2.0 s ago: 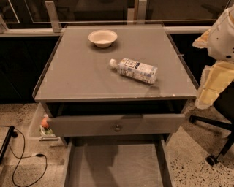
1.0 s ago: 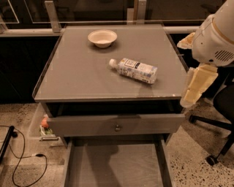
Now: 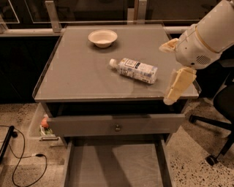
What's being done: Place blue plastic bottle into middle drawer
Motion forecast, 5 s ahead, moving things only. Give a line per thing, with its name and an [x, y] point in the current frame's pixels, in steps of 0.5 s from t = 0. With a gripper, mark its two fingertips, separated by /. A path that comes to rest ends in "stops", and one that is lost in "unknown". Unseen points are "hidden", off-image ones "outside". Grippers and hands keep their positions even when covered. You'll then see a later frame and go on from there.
clear plastic bottle with blue label: [136, 70] [136, 70] [136, 70] [136, 70] [136, 70] [135, 70] [133, 71] [134, 69] [142, 78] [152, 93] [163, 108]
robot gripper with yellow fingers: [167, 103]/[160, 48] [155, 95]/[153, 49] [146, 88]/[148, 50] [143, 90]/[148, 58] [140, 90]/[146, 62] [139, 86]/[144, 66] [140, 84]/[144, 67] [141, 80]/[146, 65] [149, 90]/[153, 73] [161, 108]/[164, 88] [173, 125]/[174, 102]

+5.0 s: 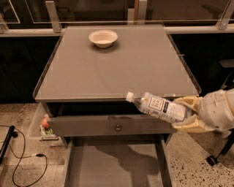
clear plastic bottle with blue label: [163, 108] [166, 122] [160, 132] [151, 149] [149, 155] [146, 155] [139, 155] [137, 155] [136, 157] [135, 158] [134, 161]
robot gripper with yellow fingers: [173, 125]/[174, 102] [174, 137]/[176, 117] [169, 147]/[170, 127] [163, 162]/[162, 142] [160, 168]/[158, 148] [157, 168]/[155, 149] [148, 167]/[148, 149] [144, 167]/[146, 151] [142, 169]/[145, 153] [141, 170]/[144, 154] [141, 173]/[143, 156]

